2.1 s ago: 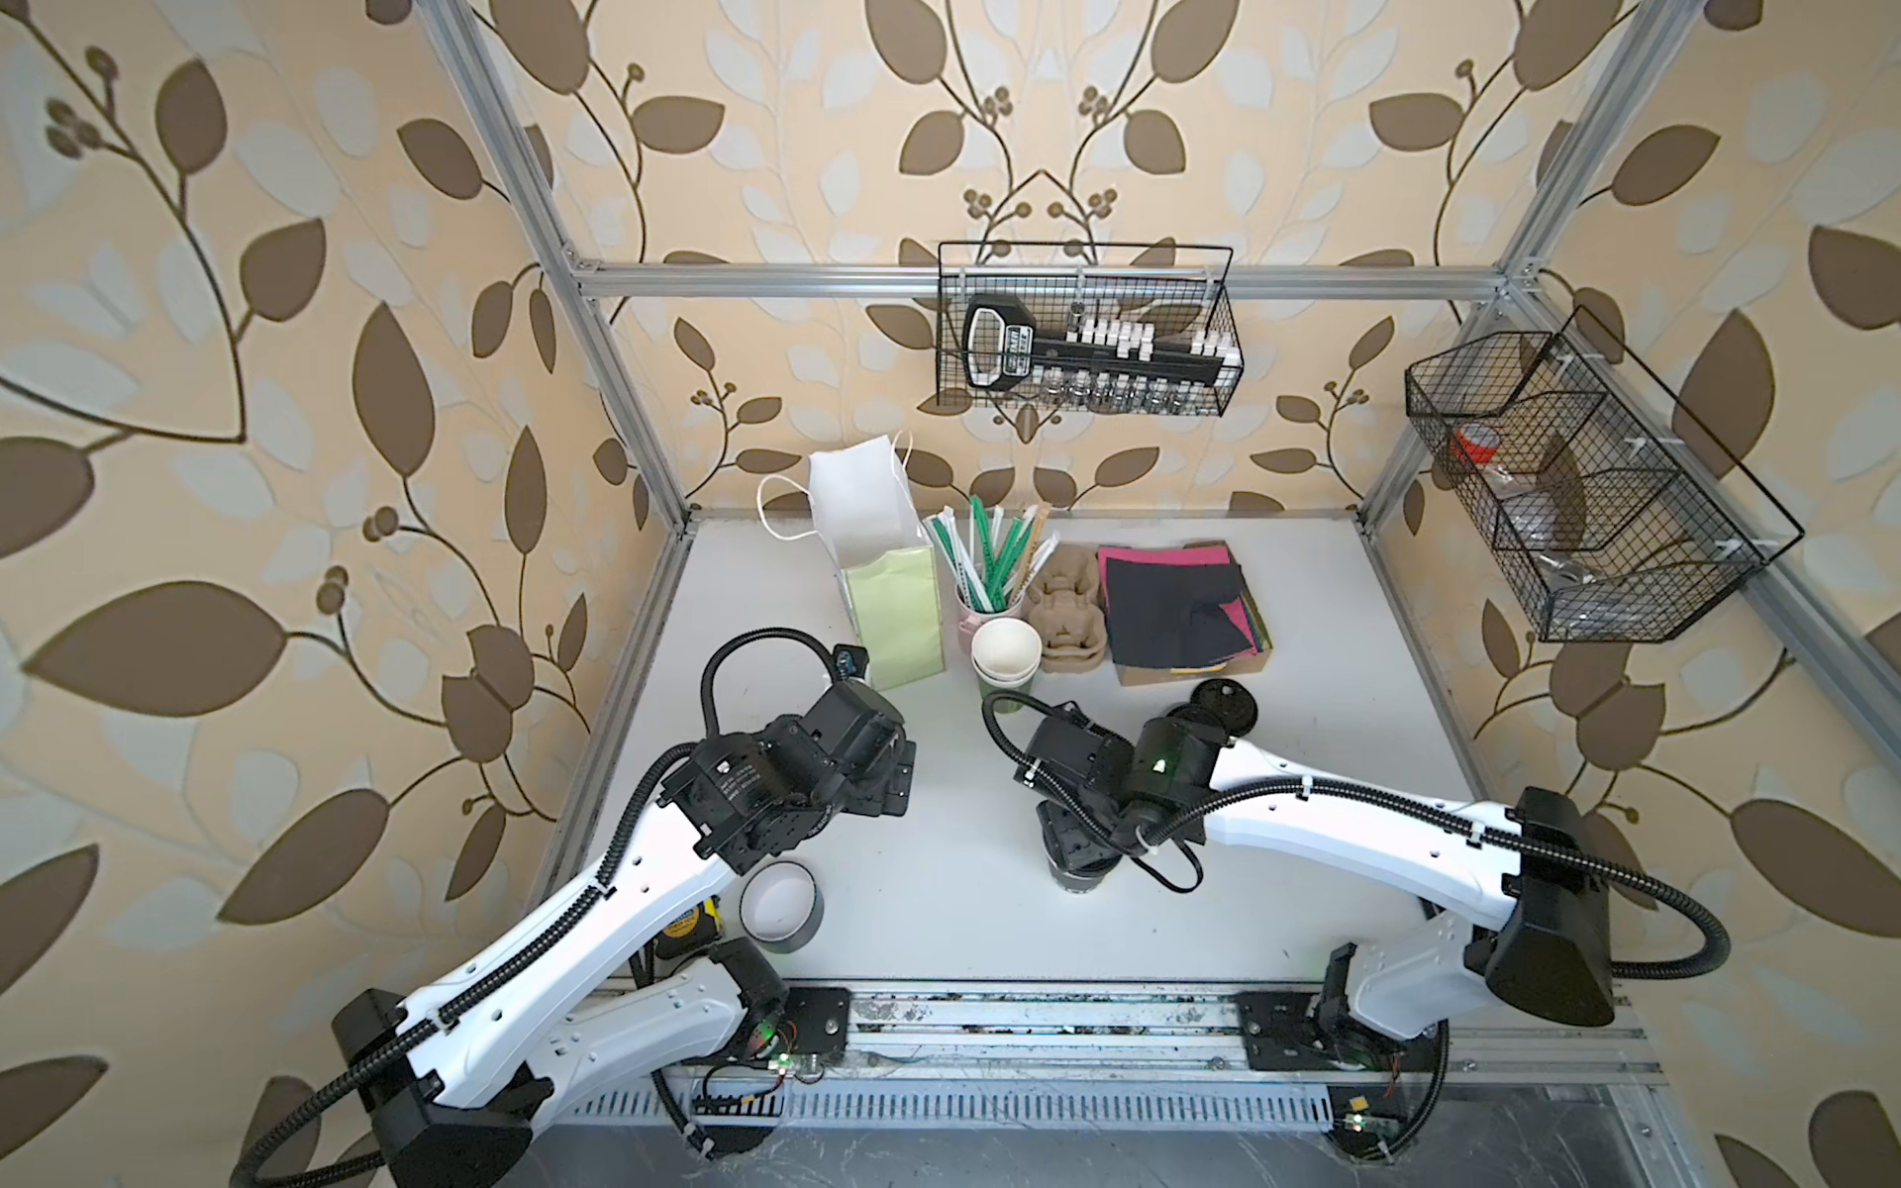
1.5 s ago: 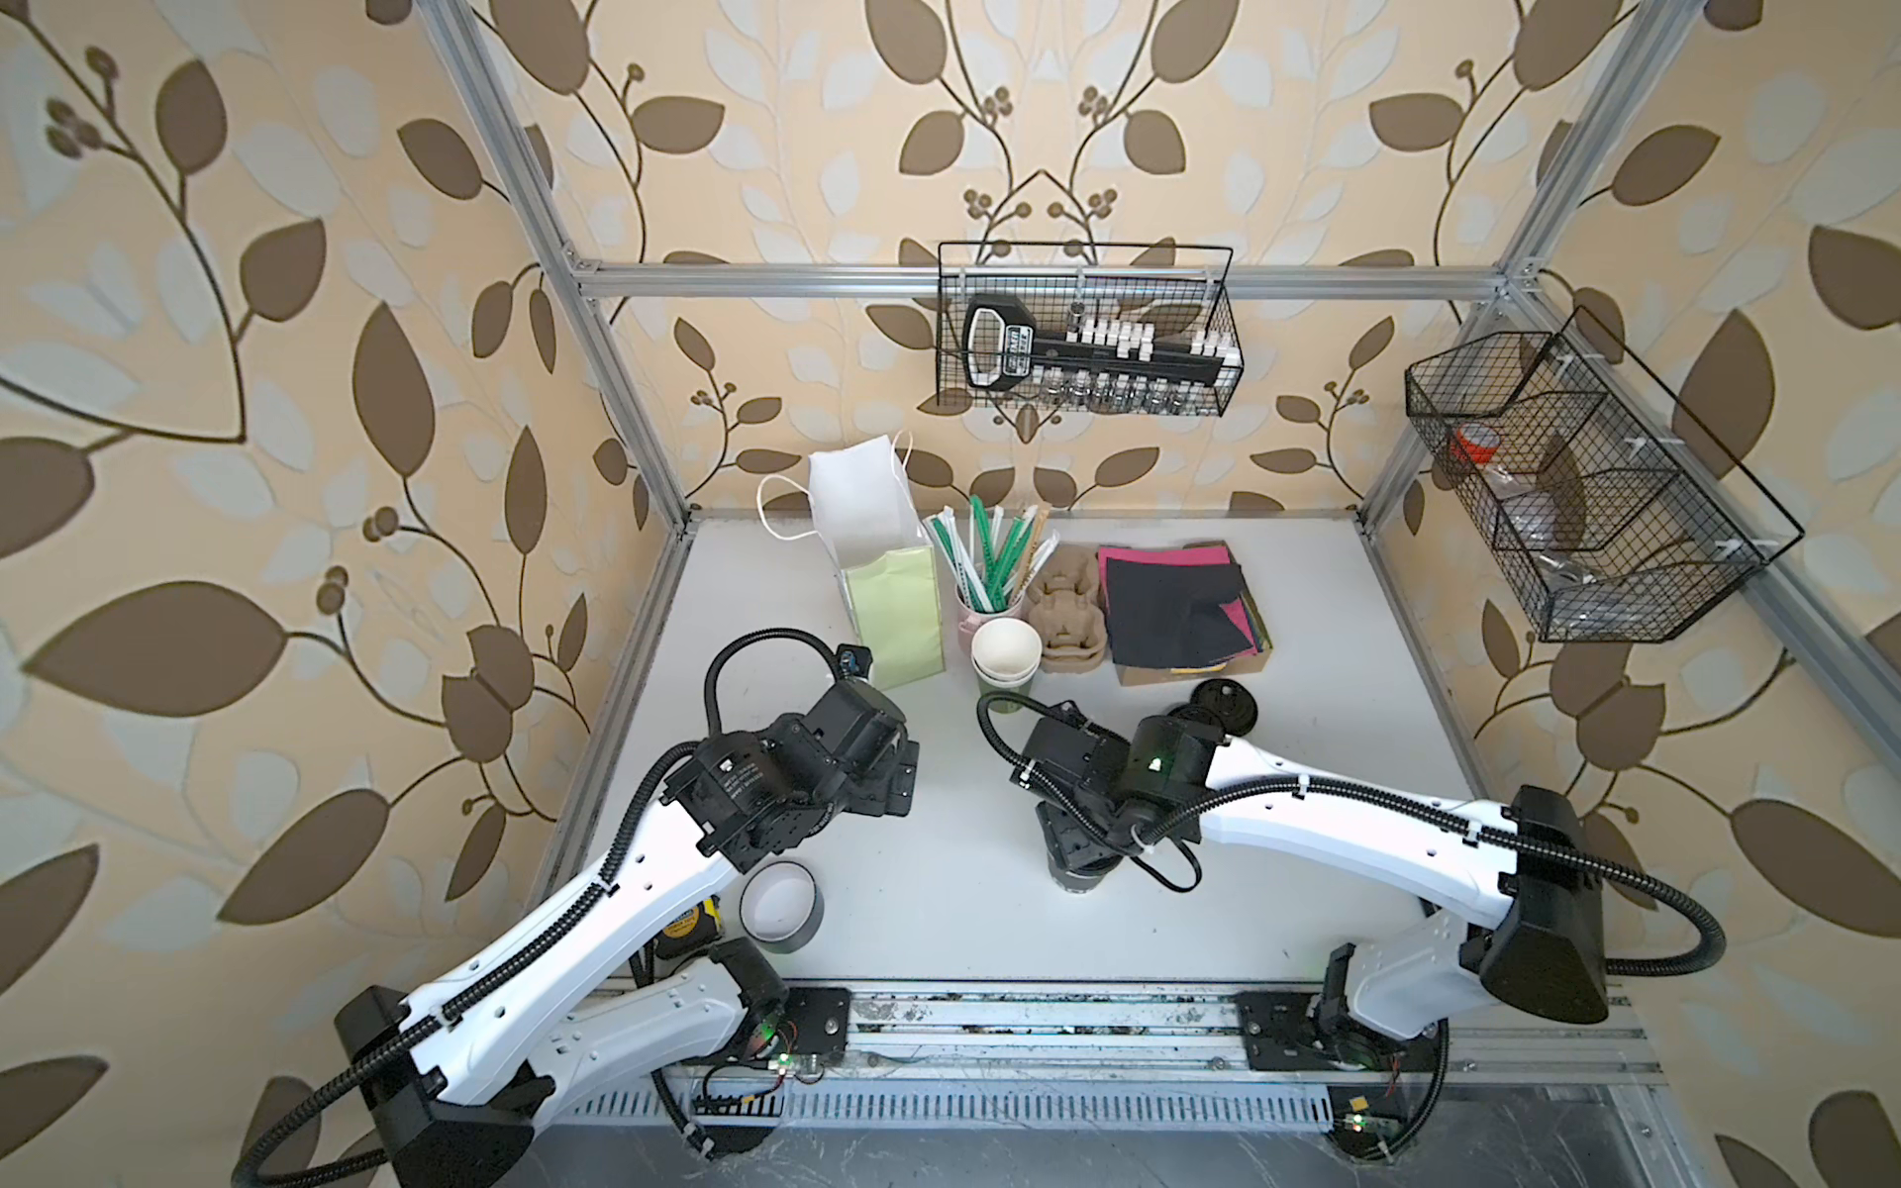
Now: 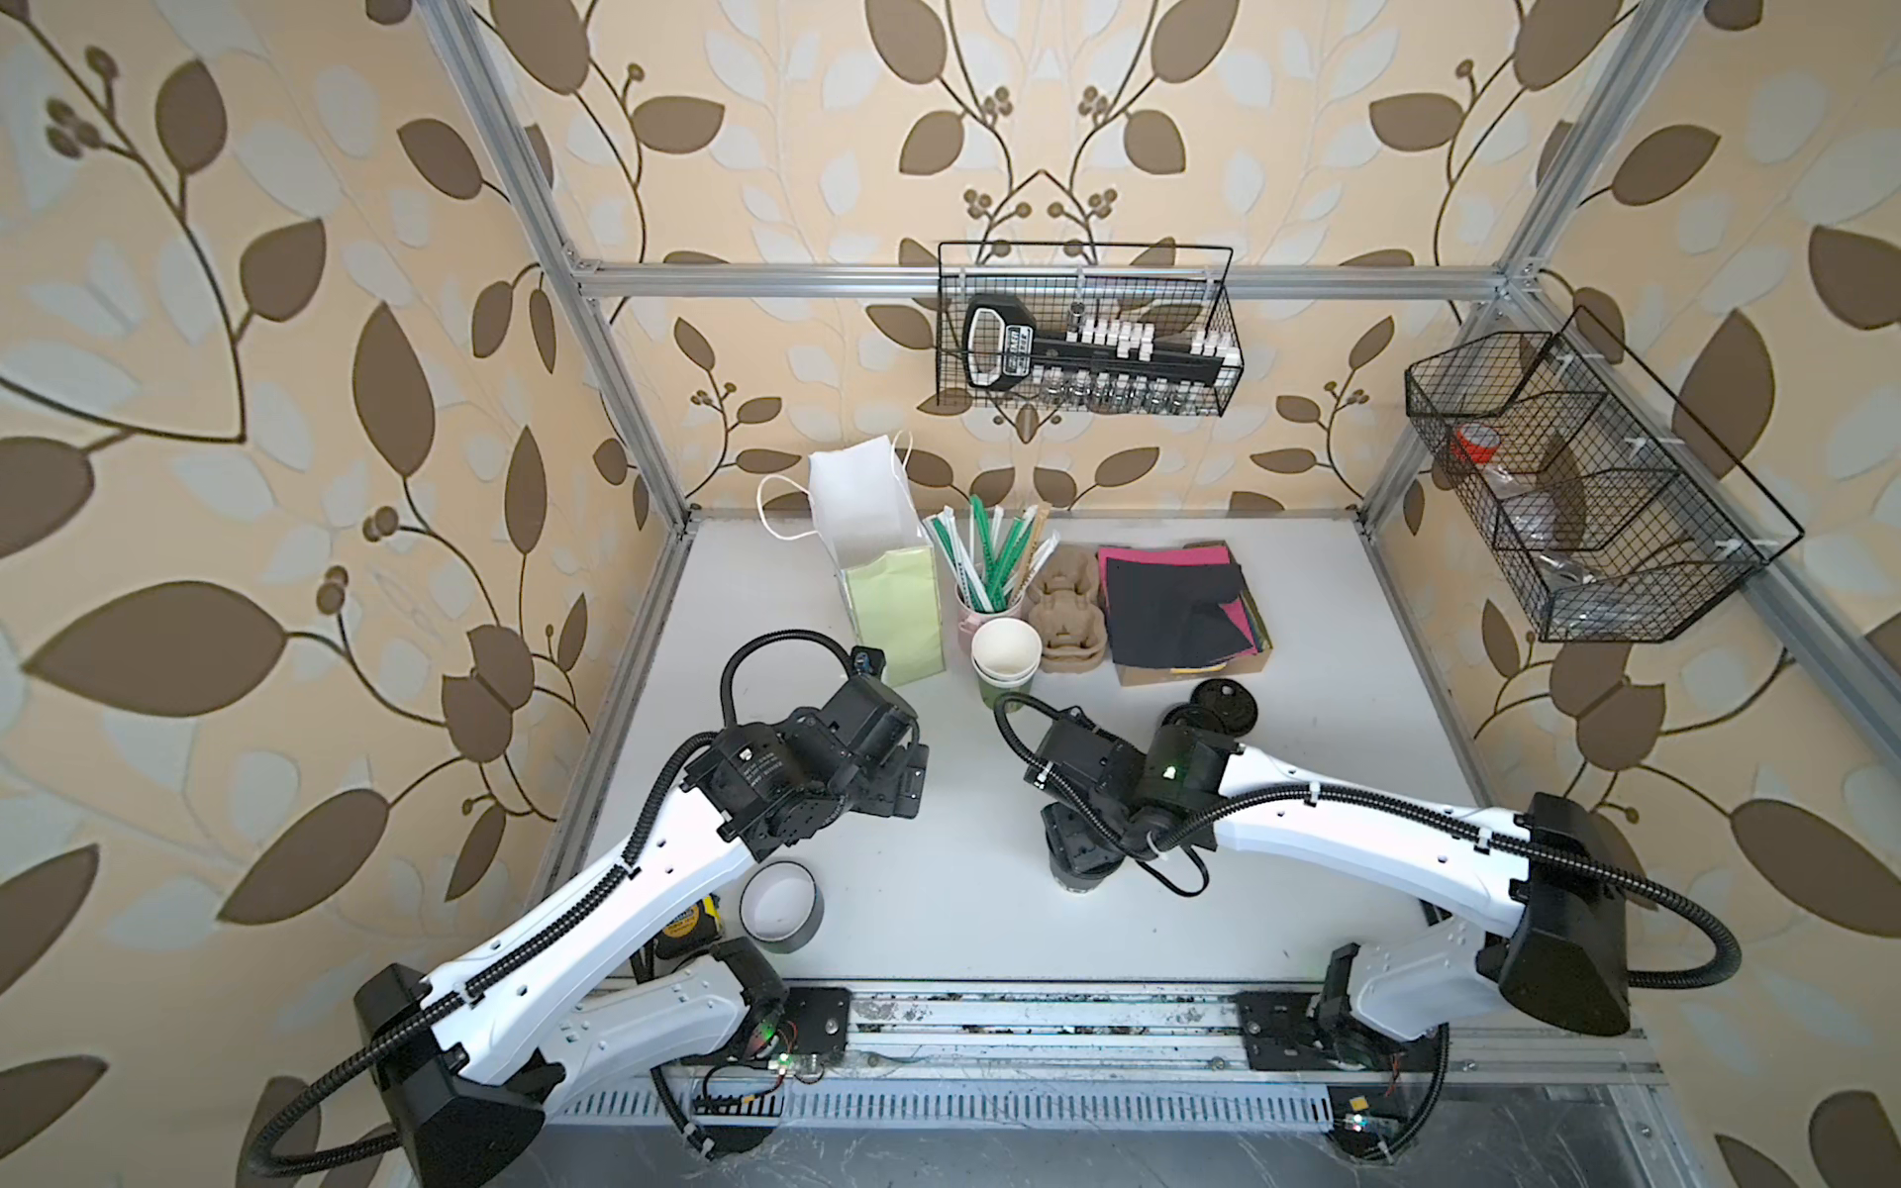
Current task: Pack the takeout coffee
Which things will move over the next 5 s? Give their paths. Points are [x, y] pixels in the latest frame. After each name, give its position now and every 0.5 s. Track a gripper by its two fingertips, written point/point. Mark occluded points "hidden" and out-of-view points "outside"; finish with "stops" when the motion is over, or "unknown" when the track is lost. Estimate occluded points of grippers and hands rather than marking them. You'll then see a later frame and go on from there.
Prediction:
coffee cup with black lid: [1081, 849] [1081, 849] [1200, 792] [1282, 747] [1311, 720] [1322, 710] [1322, 710] [1322, 710] hidden [1322, 710] [1322, 710]
robot's right gripper: [1061, 845]/[1117, 825] [1063, 848]/[1118, 825] [1146, 804]/[1206, 791] [1294, 712]/[1358, 733] [1312, 685]/[1370, 715] [1308, 662]/[1381, 700] [1199, 612]/[1265, 629] [1066, 626]/[1122, 629] [1046, 596]/[1090, 599] stops

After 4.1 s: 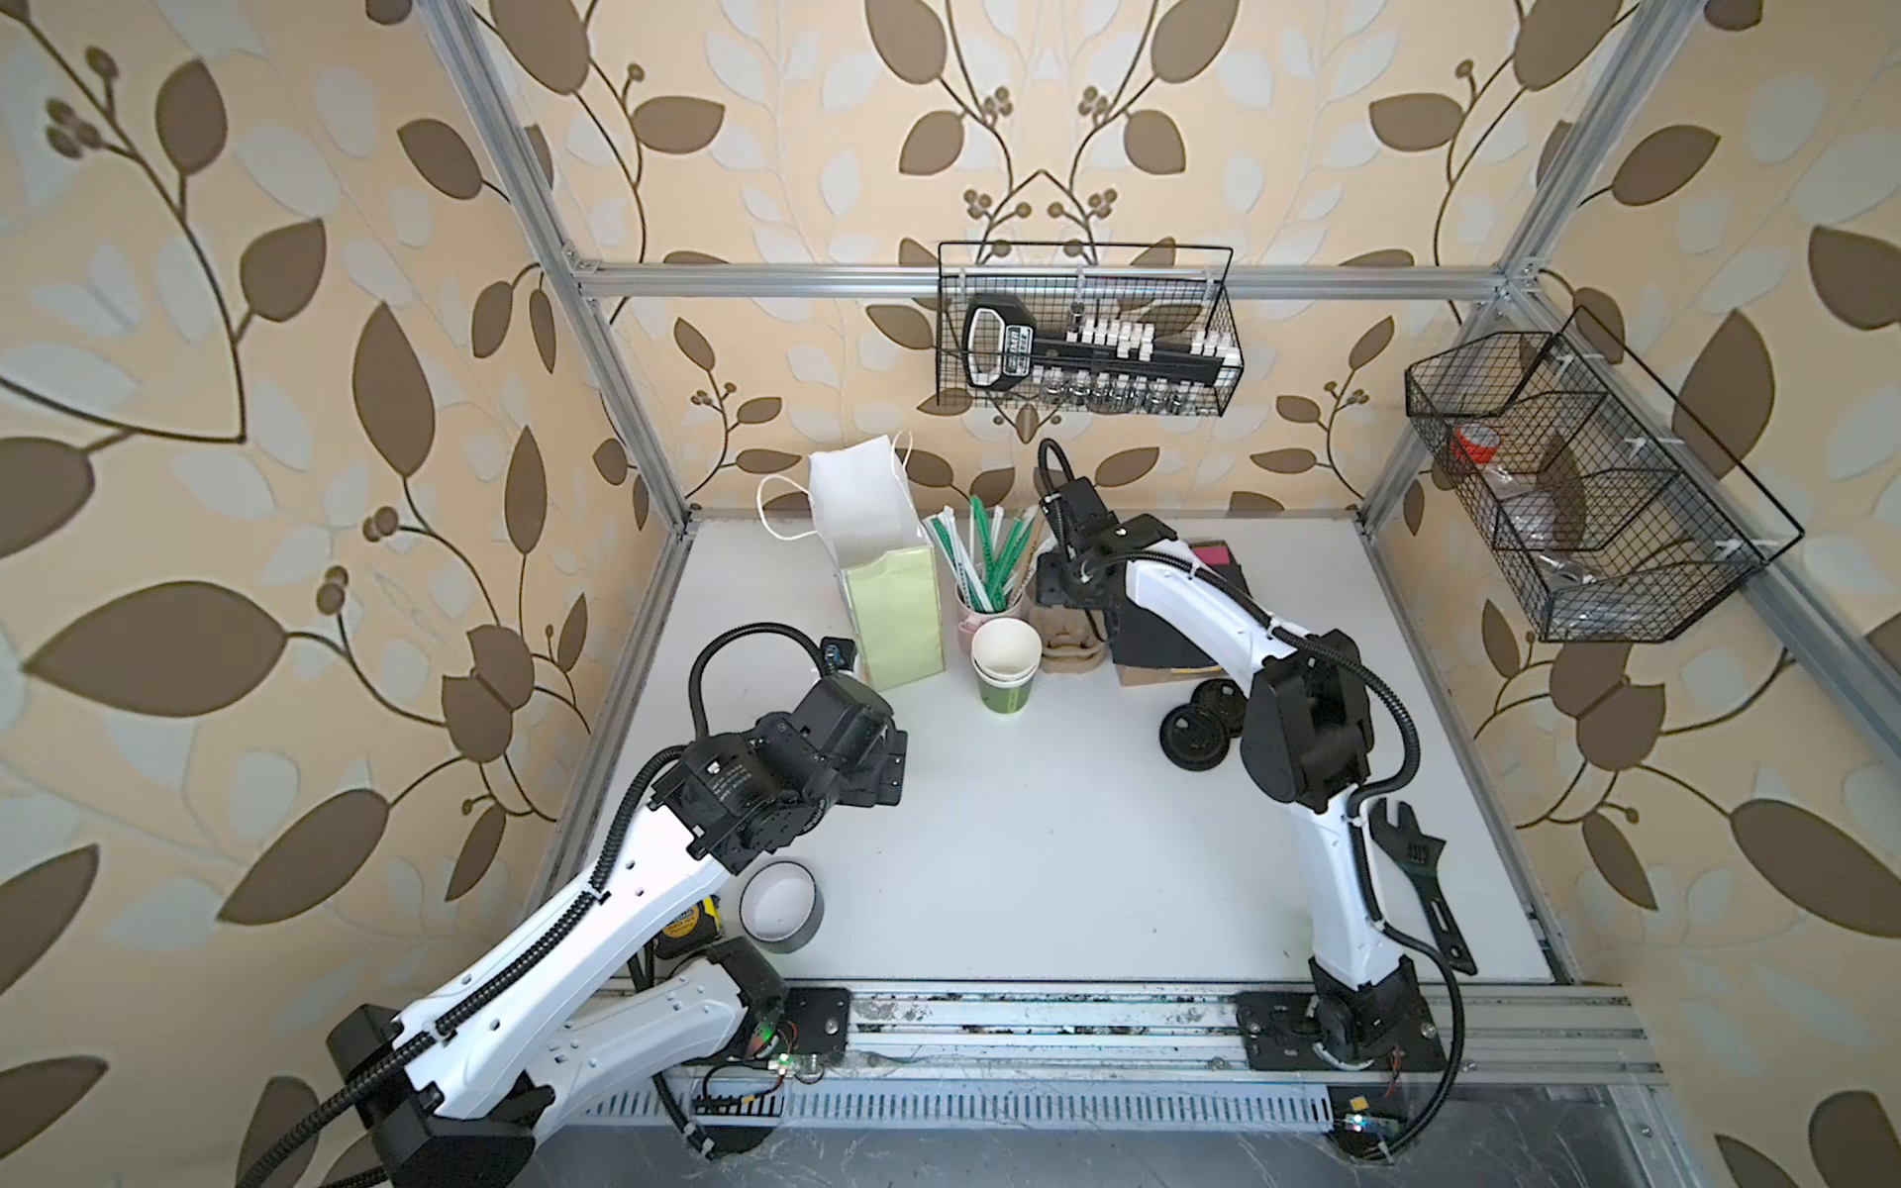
brown pulp cup carrier: [1066, 606] [1066, 606] [1066, 606] [1069, 603] [1072, 597] [1111, 590] [1147, 607] [1176, 662] [1176, 671] stops
robot's left gripper: [804, 740]/[891, 750] [799, 739]/[887, 748] [798, 739]/[885, 747] [797, 739]/[884, 746] [796, 739]/[883, 746] [797, 739]/[884, 746] [776, 726]/[865, 720] [741, 586]/[823, 549] [789, 564]/[843, 533] [812, 544]/[836, 530] [826, 538]/[827, 538]
robot's right gripper: [1046, 588]/[1089, 591] [1051, 596]/[1090, 598] [1053, 596]/[1085, 597] [1058, 597]/[1081, 598] [1061, 590]/[1081, 592] [1076, 556]/[1097, 558] [1138, 575]/[1162, 577] [1163, 657]/[1189, 657] [1156, 674]/[1182, 673] stops

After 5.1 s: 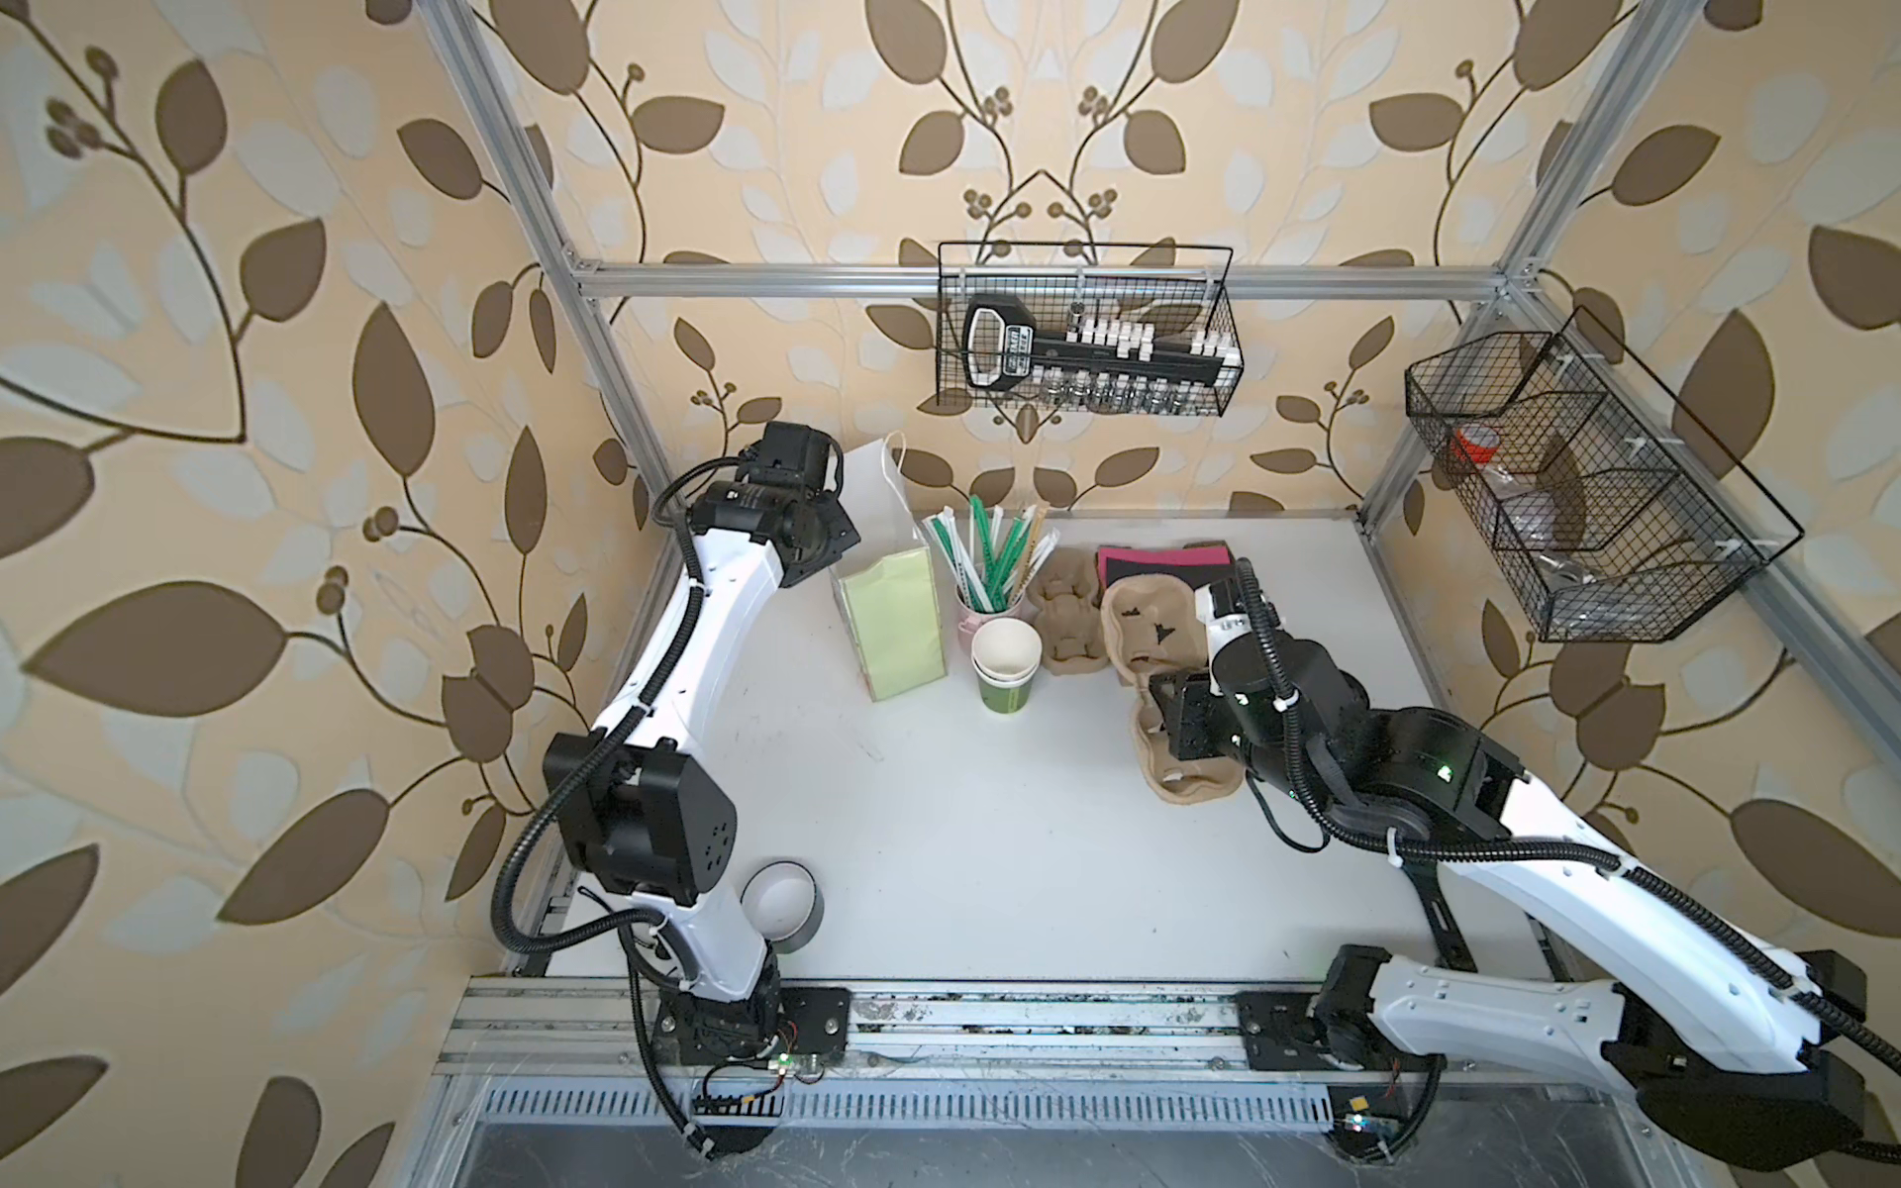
brown pulp cup carrier: [1170, 686] [1167, 686] [1176, 668] [1197, 653] [1214, 652] [1227, 644] [1227, 639] [1204, 644] [1153, 674] [1130, 680] [1124, 683]
white and green paper bag: [876, 570] [855, 576] [915, 653] [983, 686] [1017, 702] [1067, 731] [1115, 745] [1145, 760] [1145, 773] stops
robot's left gripper: [822, 546]/[823, 546] [793, 583]/[794, 582] [849, 659]/[850, 658] [927, 695]/[928, 695] [949, 715]/[951, 715] [985, 743]/[986, 743] [1041, 765]/[1042, 765] [1090, 778]/[1092, 778] [1089, 791]/[1091, 791] [1063, 787]/[1095, 775] [1011, 767]/[1048, 755]
robot's right gripper: [1153, 683]/[1179, 682] [1148, 680]/[1175, 677] [1157, 661]/[1183, 658] [1184, 642]/[1209, 638] [1195, 647]/[1220, 644] [1213, 635]/[1236, 632] [1249, 627]/[1271, 625] [1177, 635]/[1201, 635] [1132, 663]/[1160, 661] [1108, 674]/[1137, 672] [1101, 672]/[1131, 670]

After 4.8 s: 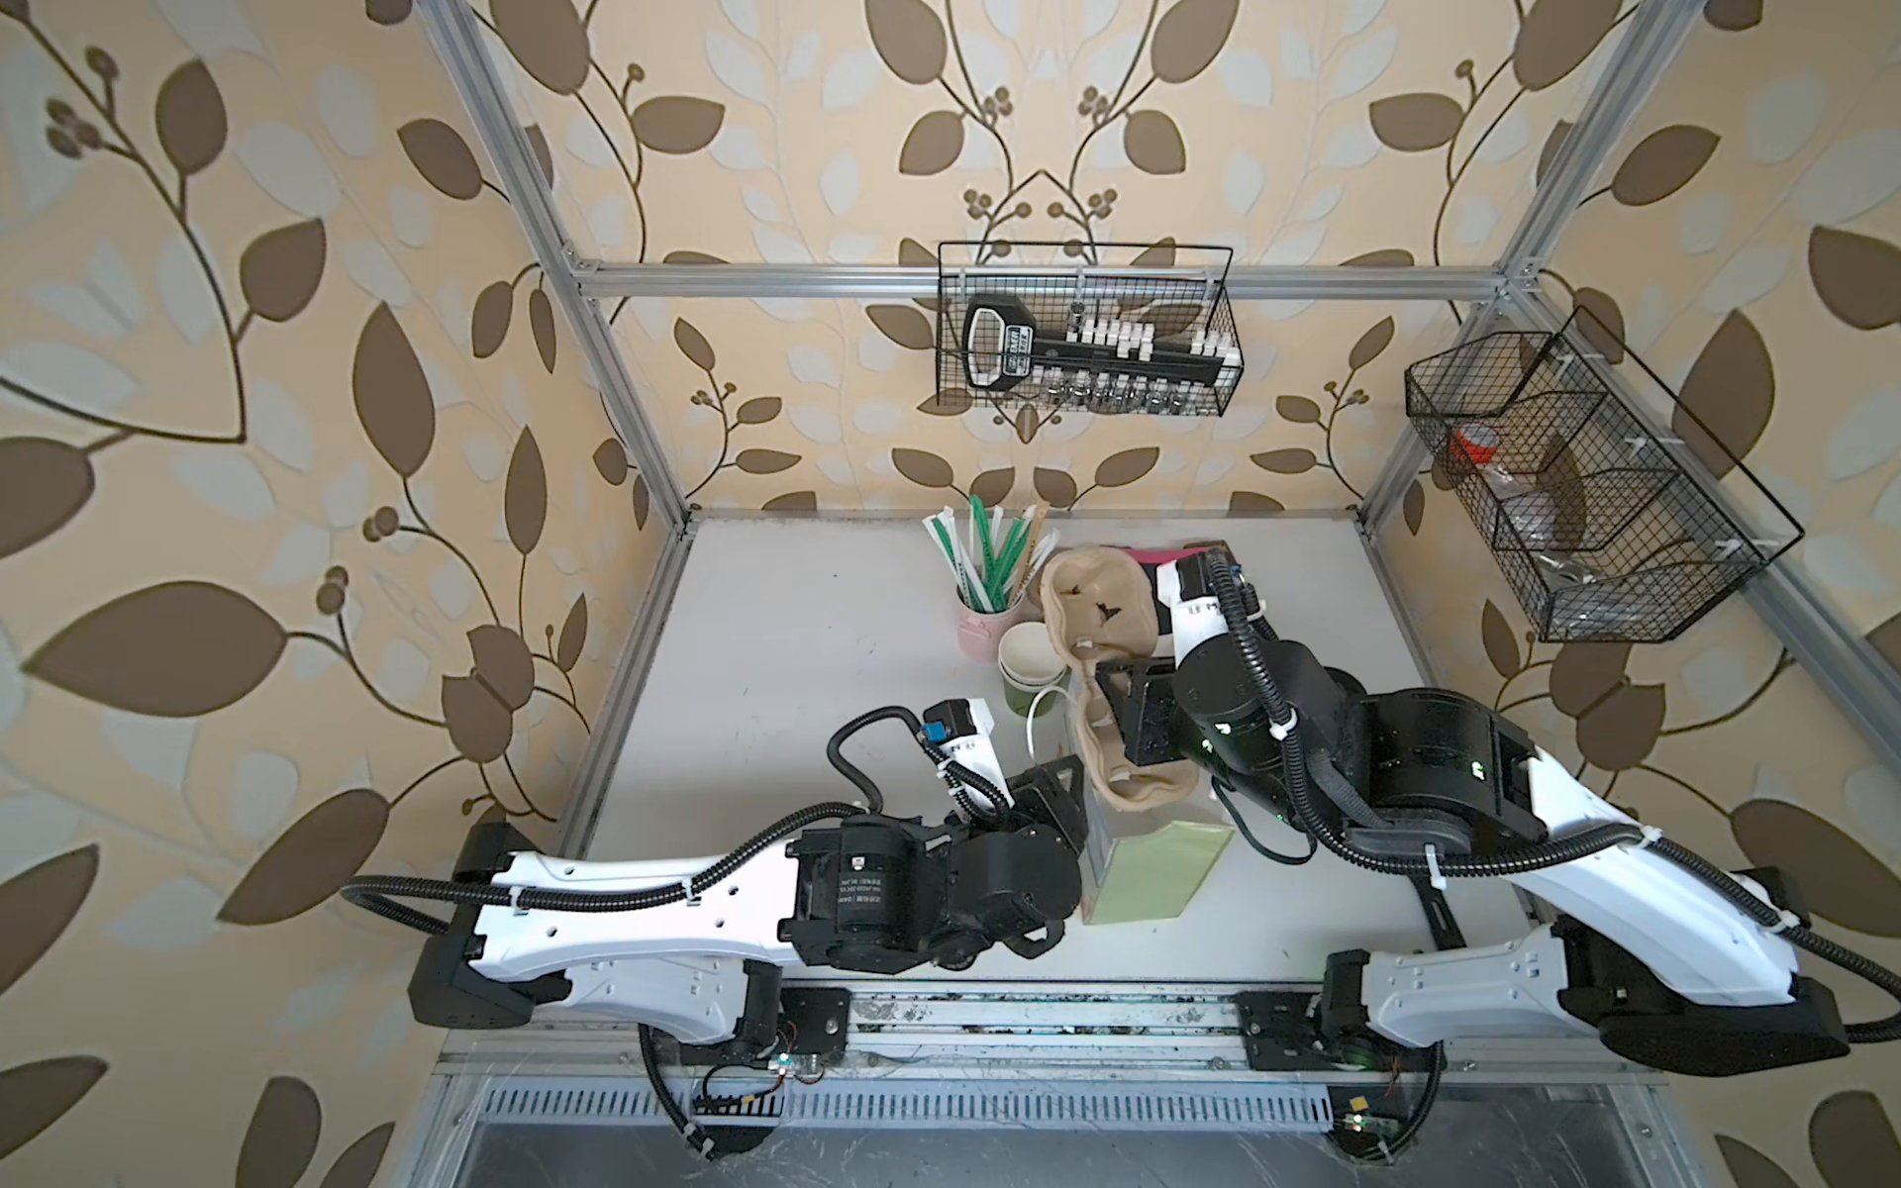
brown pulp cup carrier: [1120, 677] [1131, 691] [1142, 704] stops
robot's left gripper: [1040, 777]/[1077, 763] [1002, 763]/[1041, 754] [983, 760]/[1024, 754] [915, 714]/[961, 717] [834, 693]/[884, 697] [829, 694]/[880, 699] [828, 695]/[879, 700] [828, 696]/[879, 700] [829, 696]/[880, 700] [837, 697]/[890, 703] [845, 699]/[898, 705]
robot's right gripper: [1100, 671]/[1130, 668] [1105, 689]/[1136, 686] [1125, 704]/[1156, 702] [1133, 697]/[1164, 696] [1128, 708]/[1157, 707] [1123, 723]/[1152, 721] [1128, 725]/[1157, 723] [1133, 717]/[1162, 714] [1132, 733]/[1161, 730] [1130, 725]/[1158, 722] [1121, 718]/[1149, 715]

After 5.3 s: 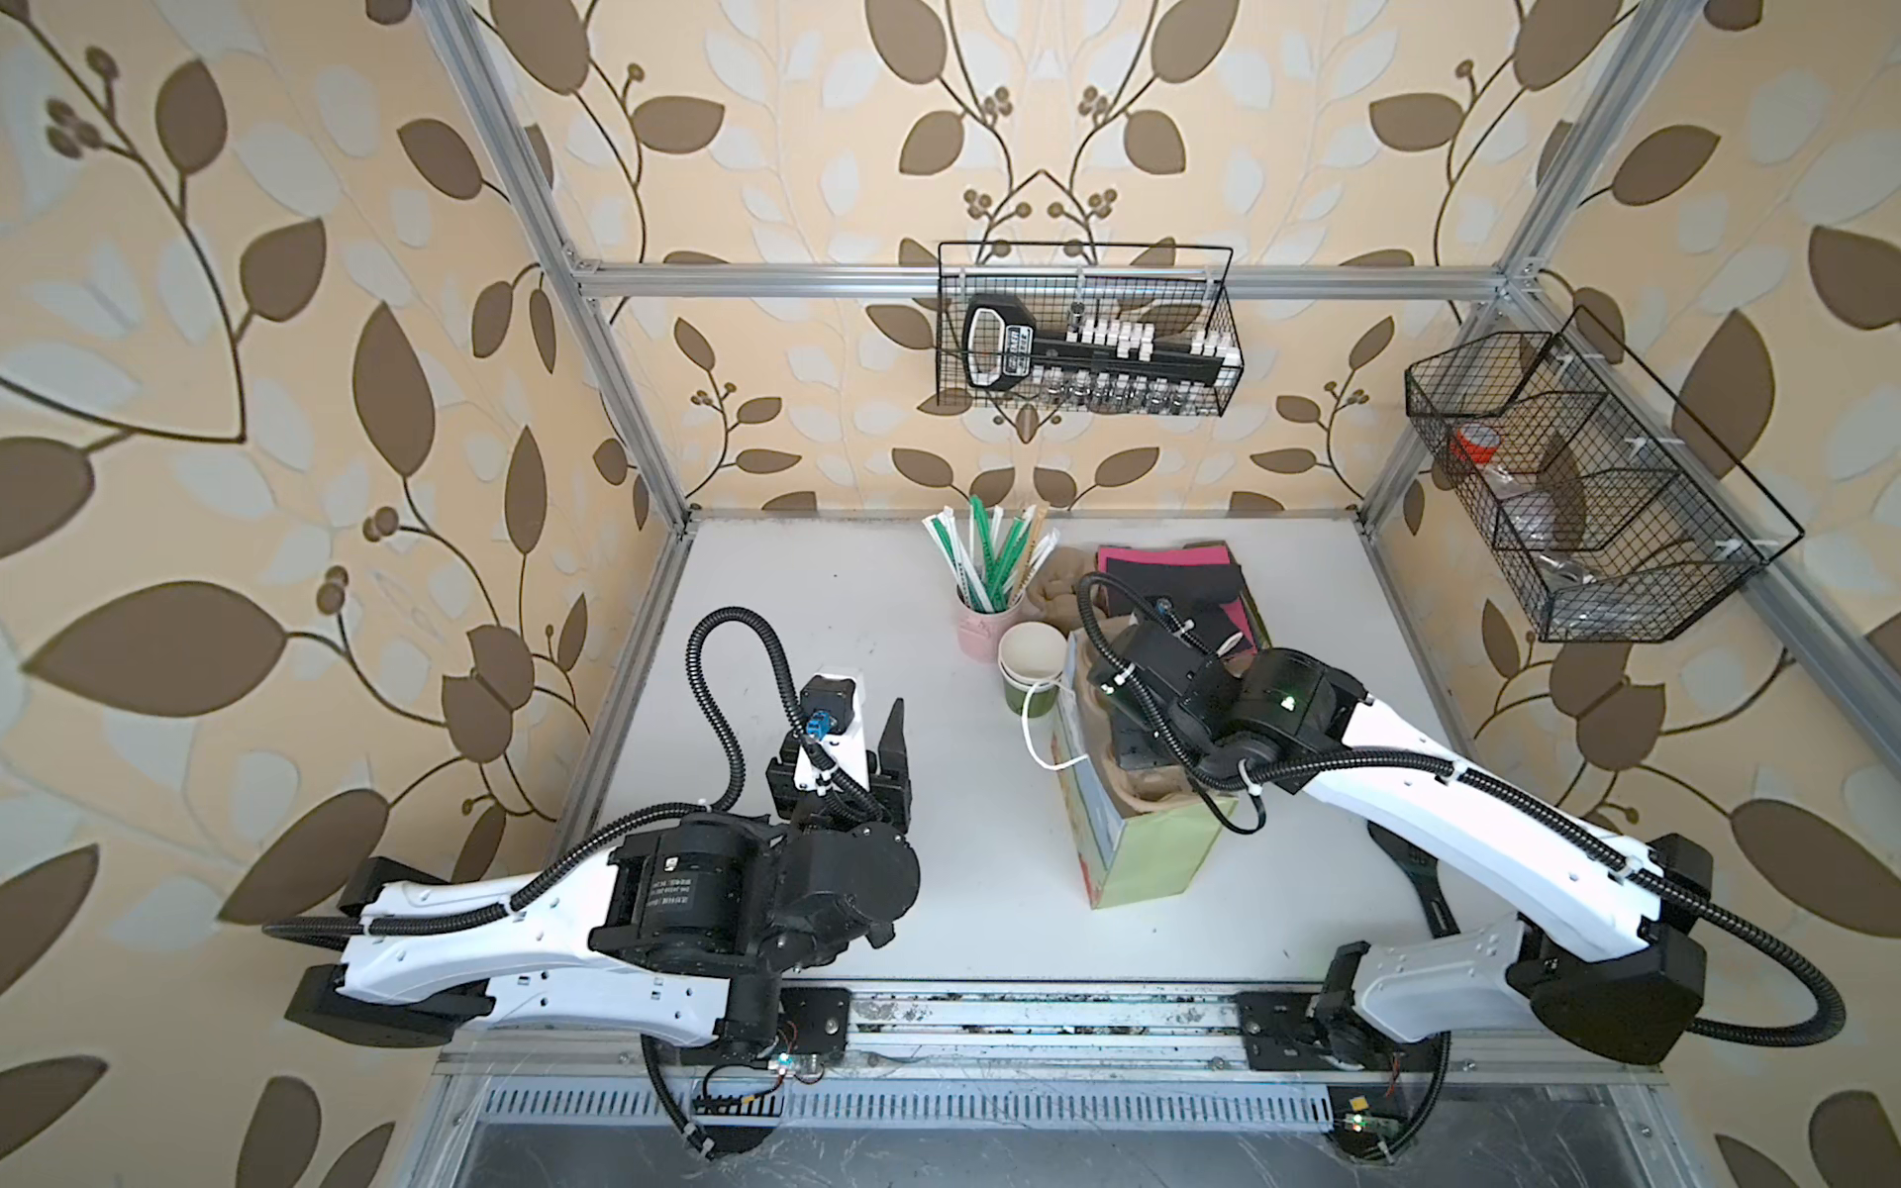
brown pulp cup carrier: [1144, 716] [1144, 721] [1144, 732] [1143, 741] [1139, 750] [1135, 756] [1138, 764] [1140, 771] [1138, 782] stops
robot's right gripper: [1127, 721]/[1155, 718] [1130, 728]/[1157, 725] [1128, 741]/[1154, 737] [1120, 756]/[1146, 751] [1117, 766]/[1141, 761] [1113, 778]/[1137, 771] [1120, 791]/[1143, 785] [1116, 794]/[1139, 788] [1111, 804]/[1137, 797] [1115, 815]/[1141, 809] [1117, 824]/[1144, 817]

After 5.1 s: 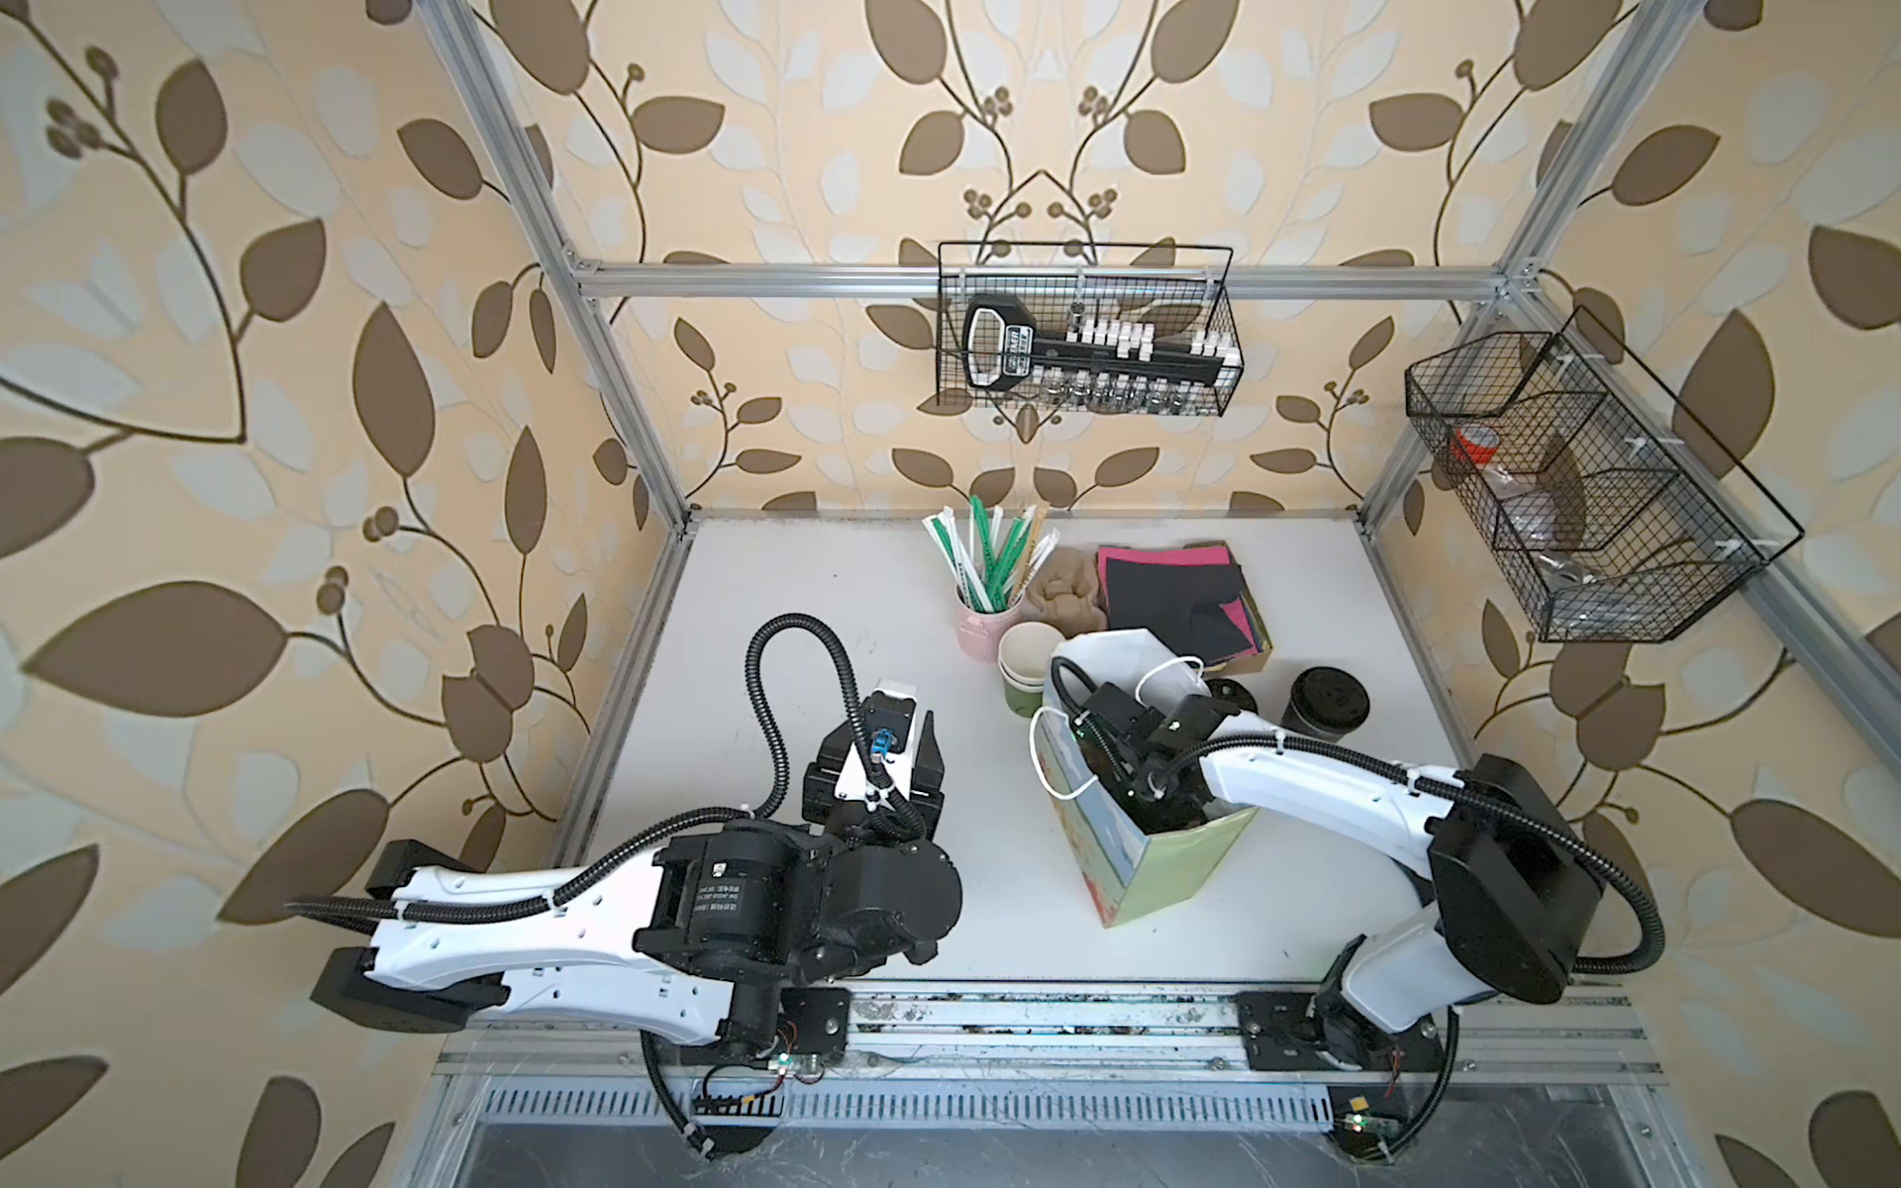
robot's left gripper: [874, 704]/[928, 718] [875, 704]/[929, 718] [878, 706]/[932, 720] [885, 707]/[941, 723] [897, 710]/[970, 737] [979, 739]/[1050, 785] [1044, 756]/[1055, 762] [1060, 779]/[1061, 779] [1056, 773]/[1058, 774] [1047, 758]/[1048, 759] [1045, 761]/[1047, 761]
robot's right gripper: [1117, 826]/[1145, 820] [1113, 828]/[1147, 820] [1097, 823]/[1158, 807] [1083, 796]/[1161, 777] [1083, 787]/[1162, 767] [1078, 789]/[1156, 768] [1073, 794]/[1151, 771] [1063, 780]/[1143, 755] [1074, 753]/[1158, 730] [1100, 710]/[1187, 688] [1129, 703]/[1194, 685]

